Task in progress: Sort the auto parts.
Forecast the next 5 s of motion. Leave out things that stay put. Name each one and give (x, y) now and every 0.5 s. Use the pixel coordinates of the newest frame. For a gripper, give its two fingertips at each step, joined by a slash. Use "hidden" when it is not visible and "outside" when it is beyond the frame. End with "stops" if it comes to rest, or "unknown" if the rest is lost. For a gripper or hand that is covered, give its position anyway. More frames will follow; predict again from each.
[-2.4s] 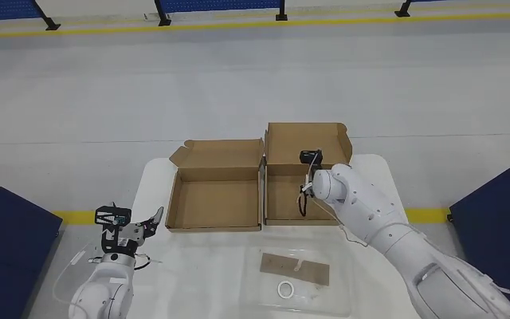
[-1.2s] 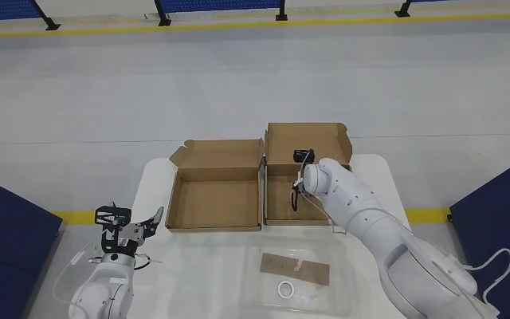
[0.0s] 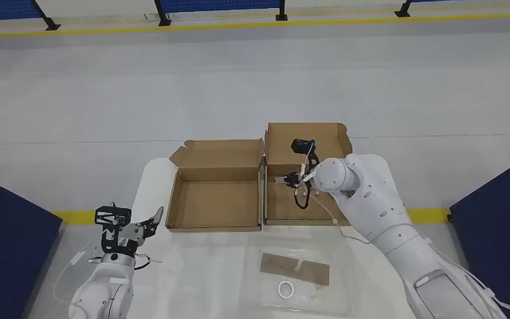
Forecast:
robot's left gripper: (115, 203)/(165, 209) (115, 203)/(166, 209) (115, 203)/(166, 209) (115, 203)/(166, 209) (117, 202)/(168, 209) (133, 199)/(184, 213) (178, 200)/(218, 235) (221, 221)/(244, 274) (233, 228)/(256, 282) (259, 241)/(272, 297) (274, 248)/(280, 303)
robot's right gripper: (274, 180)/(309, 183) (294, 201)/(311, 205) (363, 230)/(349, 231) (369, 233)/(352, 232) stops

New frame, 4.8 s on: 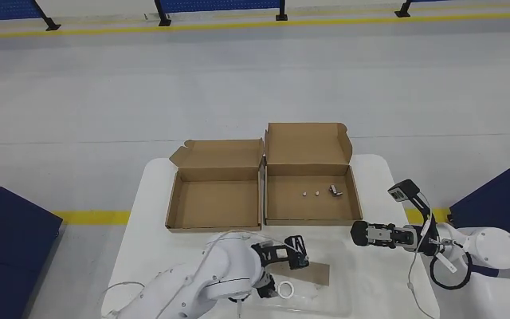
robot's left gripper: (263, 244)/(275, 300) (278, 247)/(281, 300) (278, 244)/(280, 297) (282, 246)/(281, 296) (281, 249)/(279, 298) (284, 250)/(281, 299) (287, 252)/(285, 302) (286, 252)/(285, 301) (284, 268)/(284, 287) (284, 272)/(283, 291) (284, 272)/(283, 285)

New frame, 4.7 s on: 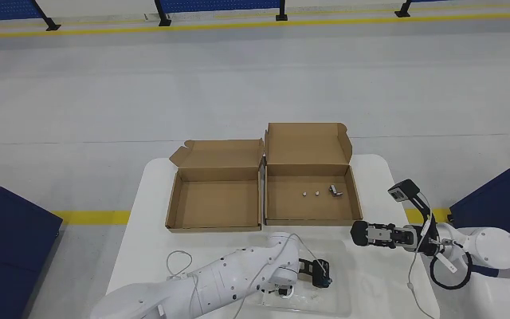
white plastic ring: (286, 289) (285, 285) (285, 285) (284, 284) (285, 282) (288, 278) (292, 271) (294, 264) (296, 257) (293, 251) (278, 242)
robot's left gripper: (284, 273)/(283, 290) (284, 268)/(284, 282) (282, 270)/(282, 288) (283, 269)/(282, 287) (283, 275)/(283, 276) (288, 269)/(288, 270) (290, 267)/(290, 268) (302, 253)/(302, 254) (298, 251)/(298, 252) (294, 243)/(294, 244) (288, 240)/(288, 242)

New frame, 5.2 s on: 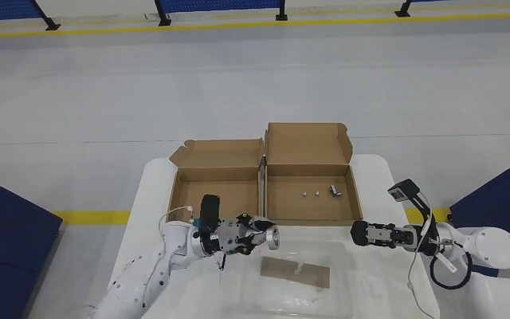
white plastic ring: (273, 238) (256, 223) (241, 204) (232, 196) (212, 188) (197, 183) (196, 188) (200, 194) (208, 190) (219, 183) (220, 183)
robot's left gripper: (275, 228)/(275, 230) (258, 213)/(258, 214) (244, 193)/(244, 194) (234, 184)/(234, 186) (212, 174)/(212, 176) (206, 170)/(205, 172) (202, 172)/(202, 174) (209, 178)/(208, 181) (226, 169)/(225, 171) (231, 166)/(230, 168) (231, 165)/(231, 168)

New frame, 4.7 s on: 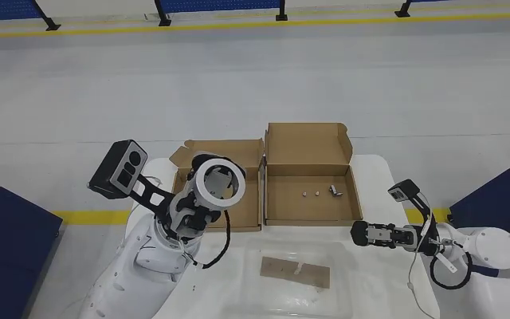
white plastic ring: (220, 183) (220, 183) (220, 183) (233, 179) (232, 180) (230, 173) (224, 165) (220, 160) (216, 167) (213, 180) (214, 188)
robot's left gripper: (231, 165)/(231, 168) (231, 165)/(231, 168) (231, 165)/(231, 168) (241, 166)/(241, 168) (236, 173)/(236, 174) (233, 167)/(233, 168) (225, 164)/(225, 165) (214, 159)/(215, 159) (209, 168)/(210, 168) (208, 178)/(209, 178) (208, 195)/(209, 195)

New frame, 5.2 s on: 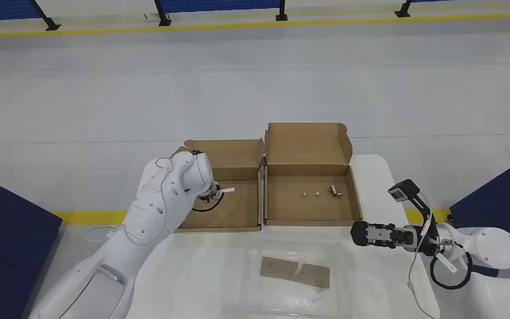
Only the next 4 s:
white plastic ring: (214, 190) (221, 194) (223, 198) (226, 202) stops
robot's left gripper: (208, 195)/(209, 195) (211, 198)/(212, 197) (215, 200)/(216, 199) (216, 204)/(217, 204) (216, 206)/(222, 204) (203, 200)/(239, 187) (206, 197)/(242, 184) (226, 193)/(254, 172) (241, 193)/(256, 170)

